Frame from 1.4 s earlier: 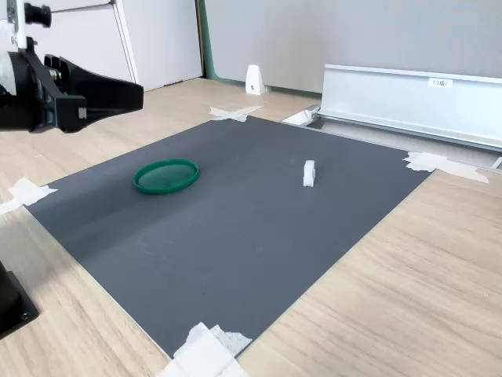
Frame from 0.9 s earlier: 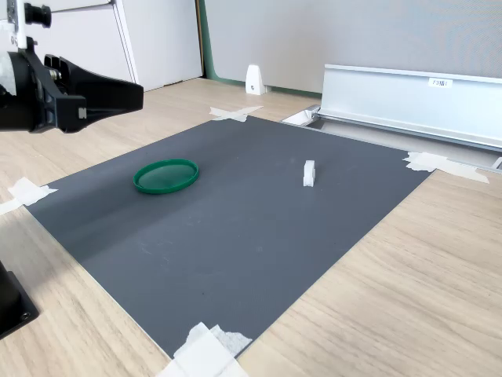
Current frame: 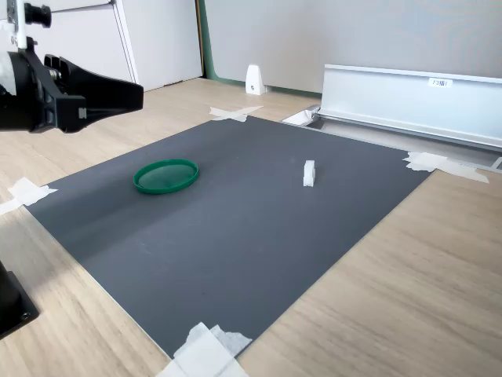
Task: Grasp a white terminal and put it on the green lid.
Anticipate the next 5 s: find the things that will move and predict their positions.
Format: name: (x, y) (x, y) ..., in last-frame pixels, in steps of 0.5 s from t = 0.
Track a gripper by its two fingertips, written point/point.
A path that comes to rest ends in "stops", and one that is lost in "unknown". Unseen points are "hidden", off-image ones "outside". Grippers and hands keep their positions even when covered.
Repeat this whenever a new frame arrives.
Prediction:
white terminal block: (309, 174) (309, 174) (309, 174) (309, 174) (309, 174) (309, 174) (309, 174) (307, 173) (271, 141) (206, 146) (164, 157)
gripper: (135, 94)/(135, 94) (125, 57)/(125, 57) (140, 67)/(140, 67) (183, 90)/(185, 90) (236, 93)/(278, 99) (280, 126)/(329, 134) (284, 160)/(330, 170) (293, 170)/(323, 177) (283, 140)/(290, 141) (187, 145)/(194, 145) (163, 156)/(170, 157)

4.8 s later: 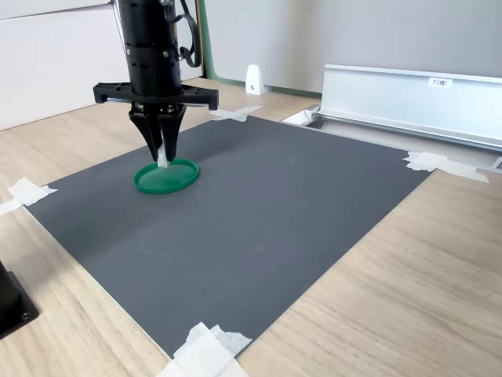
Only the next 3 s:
white terminal block: (163, 155) (164, 160) (165, 165) (166, 169) stops
gripper: (161, 154)/(168, 155) (164, 157)/(173, 158) (152, 152)/(199, 153) (210, 95)/(212, 95) outside (136, 19)/(136, 19) (144, 84)/(144, 84)

